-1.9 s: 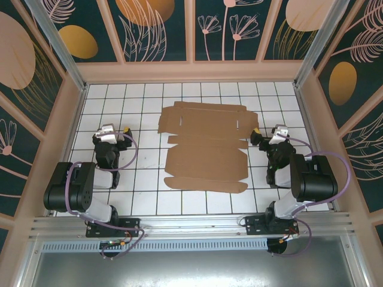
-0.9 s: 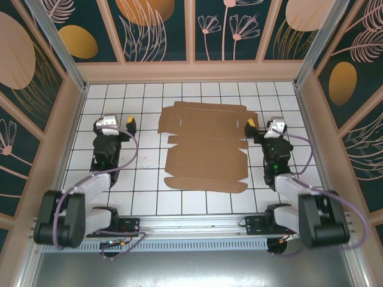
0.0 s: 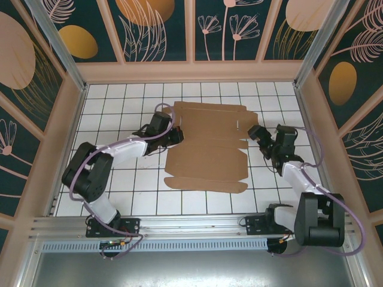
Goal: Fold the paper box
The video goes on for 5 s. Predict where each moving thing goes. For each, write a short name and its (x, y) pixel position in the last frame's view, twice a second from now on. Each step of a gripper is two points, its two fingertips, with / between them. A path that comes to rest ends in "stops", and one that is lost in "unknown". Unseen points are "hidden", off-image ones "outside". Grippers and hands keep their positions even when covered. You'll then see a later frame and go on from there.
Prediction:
brown cardboard box blank: (207, 146) (207, 145) (207, 144) (207, 144) (206, 143) (206, 143) (206, 141) (205, 140) (206, 140) (226, 130) (250, 84)
robot's left gripper: (181, 135)/(181, 135) (183, 145)/(183, 145) (183, 143)/(183, 143) (183, 143)/(183, 143) (182, 143)/(183, 143) (182, 142)/(182, 142) (181, 142)/(181, 142) (181, 142)/(181, 142) (181, 141)/(182, 141) (167, 121)/(174, 119) (131, 105)/(143, 100)
robot's right gripper: (250, 130)/(260, 143) (250, 132)/(253, 146) (251, 131)/(251, 141) (254, 132)/(253, 136) (255, 132)/(253, 139) (251, 130)/(251, 139) (247, 124)/(247, 134) (247, 126)/(247, 129) (247, 125)/(247, 126) (261, 100)/(261, 100) (228, 51)/(229, 51)

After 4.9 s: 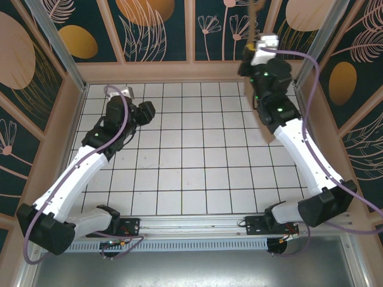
brown cardboard box blank: (259, 75) (215, 122) (203, 139) (203, 139) (198, 138) (191, 140) (186, 142) (187, 143) (186, 145) stops
robot's left gripper: (138, 110)/(150, 105) (116, 94)/(129, 88) (144, 95)/(150, 94) (193, 137)/(193, 137) (184, 136)/(184, 136) (177, 132)/(178, 132) (179, 126)/(179, 125) (178, 142)/(178, 142) (182, 151)/(182, 151) (189, 127)/(189, 127) (190, 124)/(190, 124)
robot's right gripper: (251, 46)/(251, 46) (170, 135)/(172, 132) (183, 129)/(191, 125) (233, 138)/(233, 138) (227, 150)/(228, 150) (188, 165)/(190, 165) (226, 131)/(234, 135) (220, 127)/(230, 130) (212, 133)/(219, 134) (209, 129)/(214, 130) (214, 102)/(223, 103)

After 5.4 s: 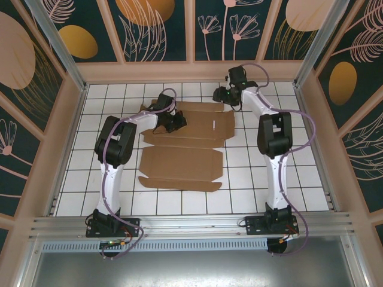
brown cardboard box blank: (184, 145) (184, 145) (185, 145) (185, 145) (185, 145) (185, 144) (185, 144) (185, 144) (185, 144) (189, 144) (198, 154)
robot's left gripper: (185, 125)/(185, 125) (185, 125)/(185, 125) (185, 125)/(185, 125) (185, 124)/(185, 124) (185, 124)/(185, 124) (185, 124)/(185, 124) (185, 124)/(185, 124) (185, 124)/(185, 124) (185, 124)/(185, 124) (186, 125)/(186, 124) (197, 131)/(197, 131)
robot's right gripper: (216, 98)/(226, 100) (217, 105)/(224, 107) (215, 102)/(218, 102) (206, 103)/(208, 103) (210, 102)/(219, 103) (221, 134)/(229, 137) (219, 140)/(226, 143) (218, 142)/(220, 143) (206, 142)/(209, 142) (221, 144)/(226, 144) (223, 127)/(234, 129)

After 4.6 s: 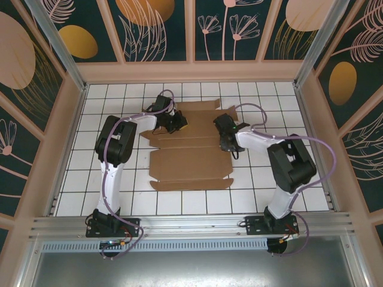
brown cardboard box blank: (190, 145) (200, 156) (200, 157) (199, 154) stops
robot's left gripper: (186, 125)/(186, 125) (197, 134)/(197, 134) (169, 109)/(175, 103) (160, 105)/(171, 101) (156, 114)/(168, 110) (163, 115)/(170, 112) (167, 112)/(172, 110) (172, 112)/(178, 109) (167, 106)/(175, 103) (156, 139)/(167, 133) (154, 147)/(166, 142)
robot's right gripper: (228, 146)/(236, 146) (220, 123)/(228, 125) (207, 131)/(222, 132) (202, 137)/(218, 135) (201, 136)/(217, 134) (202, 135)/(216, 133) (202, 135)/(214, 134) stops

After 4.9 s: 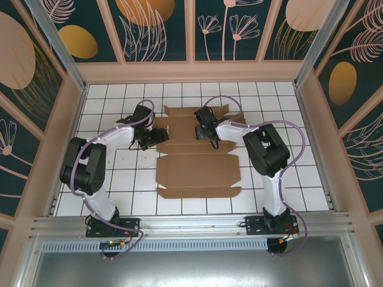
robot's left gripper: (154, 145)/(166, 139) (158, 148)/(170, 143) (164, 146)/(175, 140) (170, 148)/(180, 142) (165, 136)/(175, 130) (175, 120)/(181, 118) (188, 129)/(188, 129) stops
robot's right gripper: (201, 134)/(212, 133) (201, 134)/(212, 133) (201, 134)/(212, 133) (201, 134)/(212, 133) (201, 134)/(212, 133) (203, 131)/(215, 131) (238, 122)/(252, 125) (233, 132)/(243, 135) (231, 135)/(234, 137) (230, 130)/(232, 131) (221, 131)/(223, 131)

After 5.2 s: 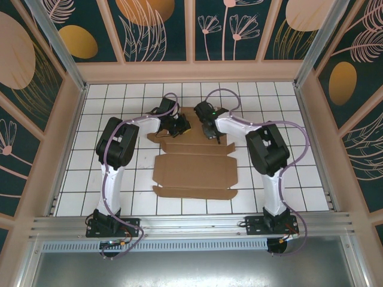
robot's left gripper: (190, 129)/(190, 129) (189, 128)/(189, 128) (188, 128)/(188, 128) (188, 128)/(188, 128) (186, 127)/(186, 127) (187, 127)/(187, 127) (186, 127)/(186, 127) (181, 122)/(185, 120) (139, 123)/(150, 118) (146, 127)/(153, 124) (155, 129)/(160, 126)
robot's right gripper: (216, 132)/(219, 131) (209, 132)/(216, 128) (208, 130)/(212, 128) (204, 131)/(211, 129) (217, 122)/(223, 121) (235, 126)/(236, 126) (234, 127)/(242, 124) (214, 110)/(225, 109) (201, 136)/(212, 133) stops

